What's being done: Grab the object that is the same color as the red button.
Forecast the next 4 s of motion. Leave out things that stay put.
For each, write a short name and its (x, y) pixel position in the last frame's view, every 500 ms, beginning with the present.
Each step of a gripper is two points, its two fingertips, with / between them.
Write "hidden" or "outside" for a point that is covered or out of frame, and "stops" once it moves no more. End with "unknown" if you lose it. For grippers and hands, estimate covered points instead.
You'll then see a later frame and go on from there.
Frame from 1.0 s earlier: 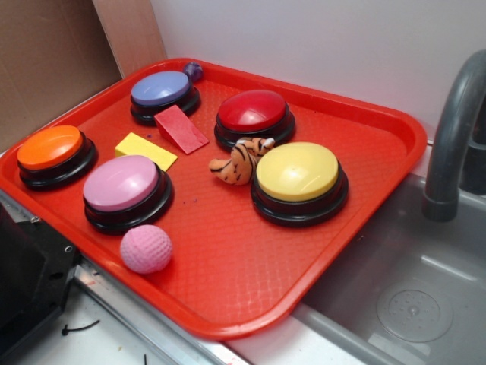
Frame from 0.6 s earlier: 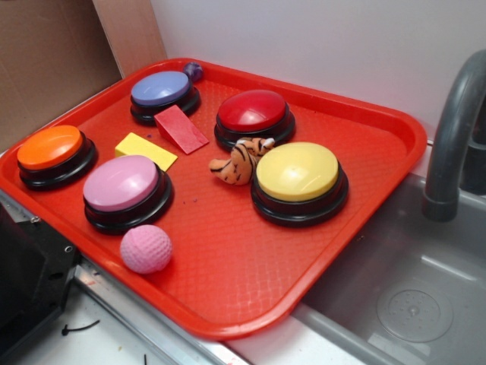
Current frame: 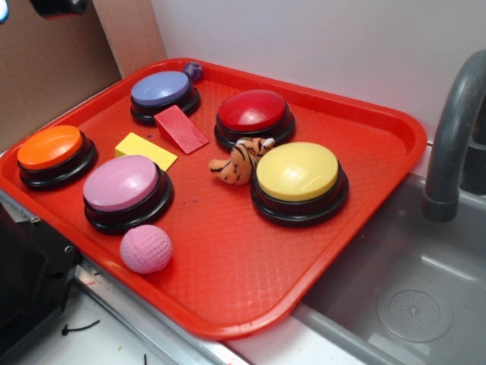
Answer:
red wedge block: (180, 129) (180, 129) (180, 129) (180, 129) (181, 129) (179, 129) (177, 129) (166, 92) (129, 22)
yellow wedge block: (144, 153) (144, 153) (144, 153) (144, 153) (156, 155) stops
robot's right gripper: outside/(64, 3) (74, 53)/(135, 30) (122, 95)/(172, 71) (146, 117)/(193, 92) (153, 130)/(200, 106) (151, 143)/(197, 121) (155, 141)/(195, 125) (151, 95)/(195, 81) (141, 19)/(187, 10)

